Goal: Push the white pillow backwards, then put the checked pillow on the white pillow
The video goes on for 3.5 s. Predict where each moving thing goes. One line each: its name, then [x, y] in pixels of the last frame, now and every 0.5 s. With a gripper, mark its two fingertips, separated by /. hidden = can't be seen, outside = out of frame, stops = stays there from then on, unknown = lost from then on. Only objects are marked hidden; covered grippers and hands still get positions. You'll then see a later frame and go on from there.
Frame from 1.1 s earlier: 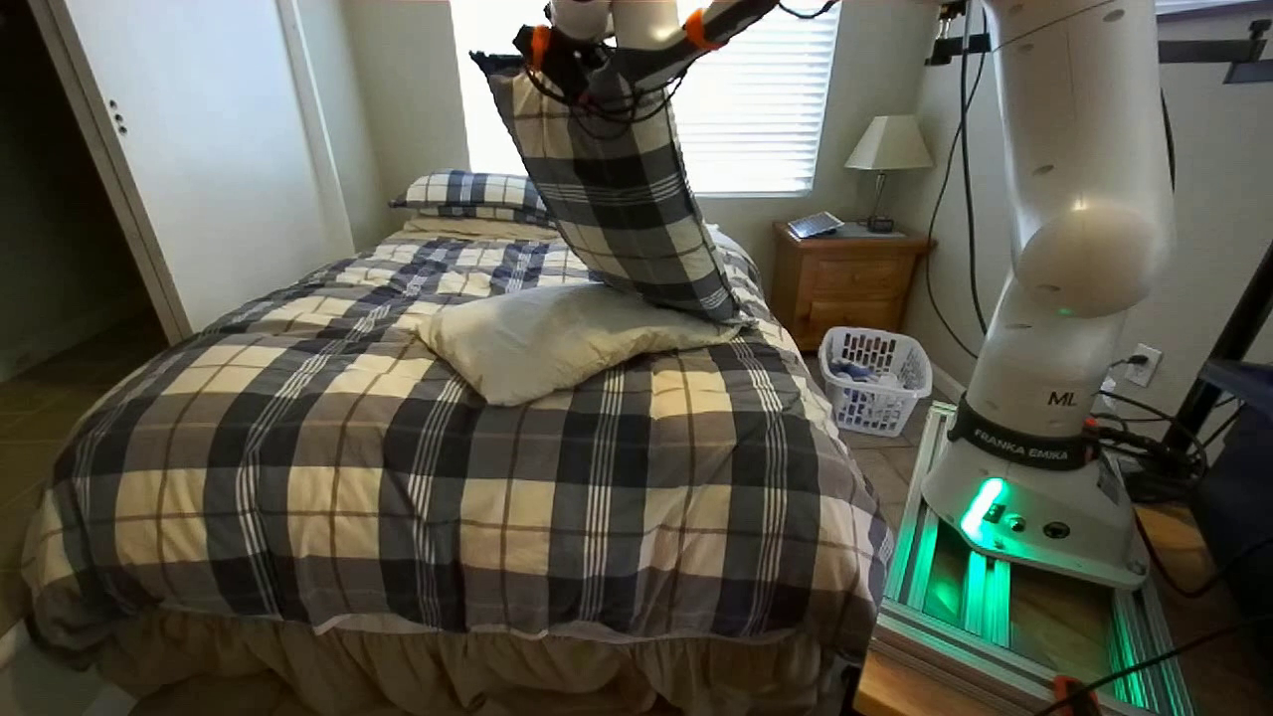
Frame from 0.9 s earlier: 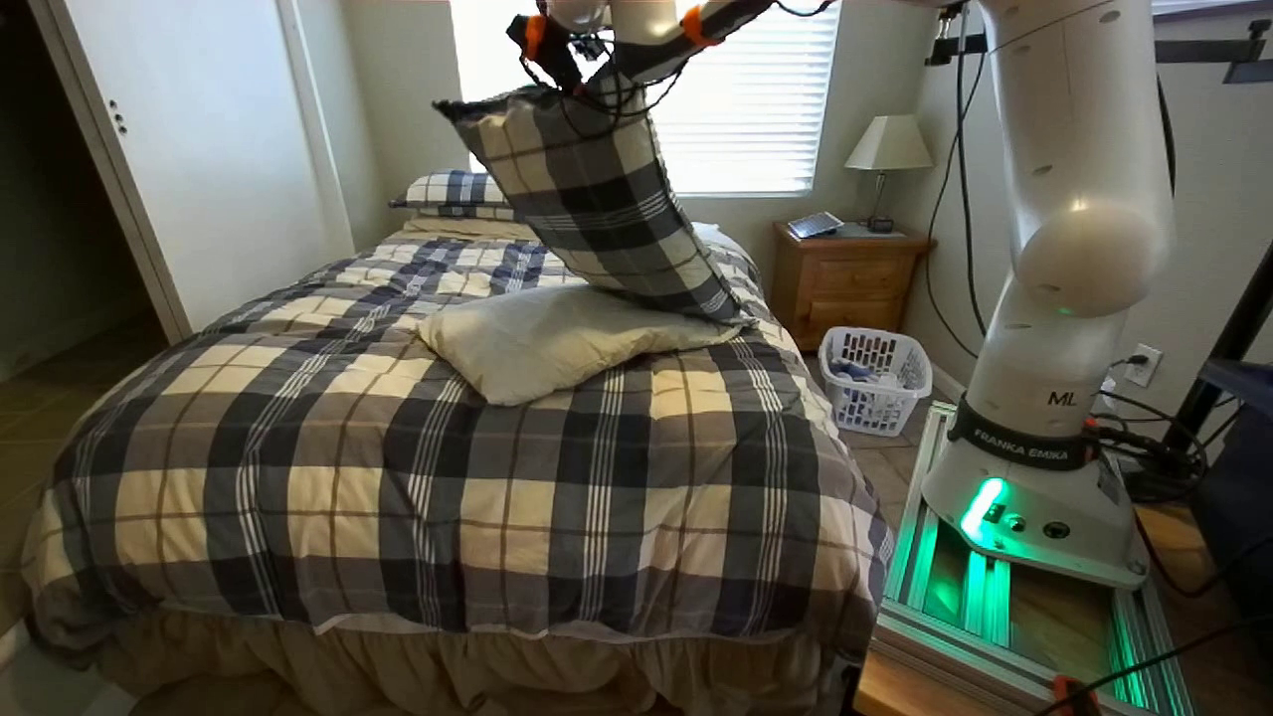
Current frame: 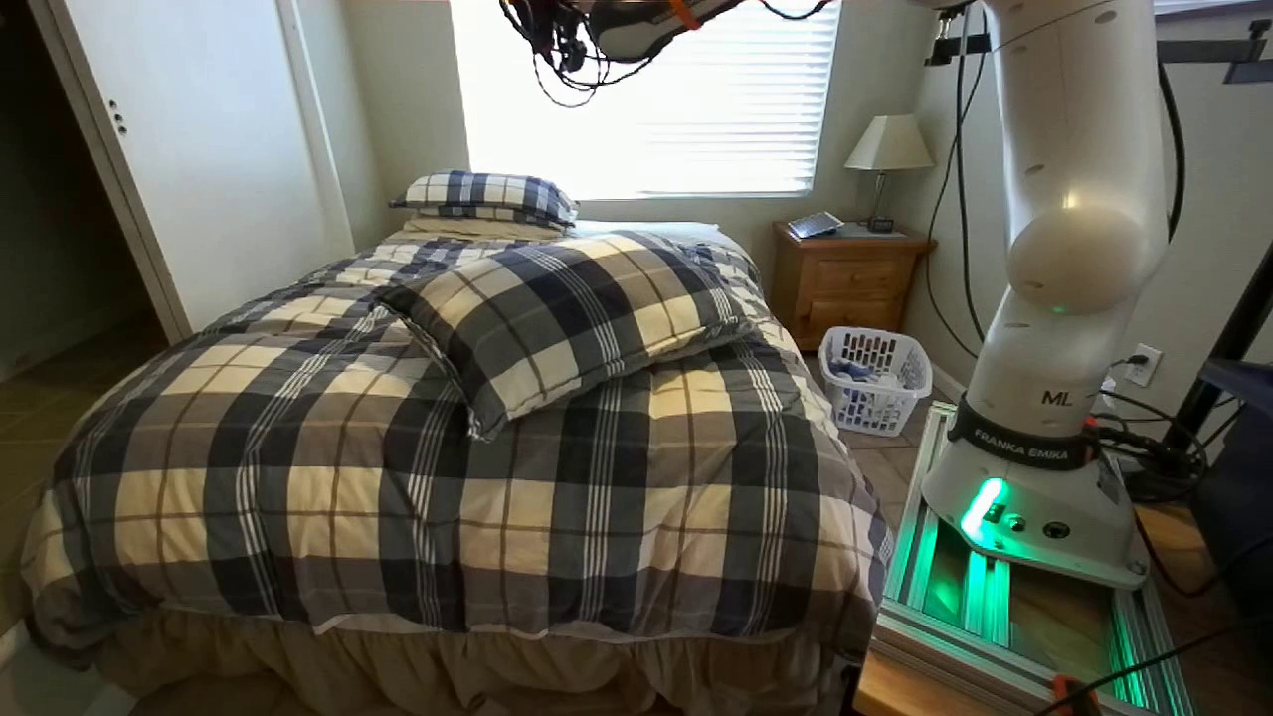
gripper: [561, 63]/[541, 17] [555, 98]/[542, 56] [563, 103]/[555, 65] [598, 113]/[590, 81] [629, 132]/[619, 102] [657, 146]/[646, 118] [698, 152]/[689, 125] [708, 151]/[699, 124]

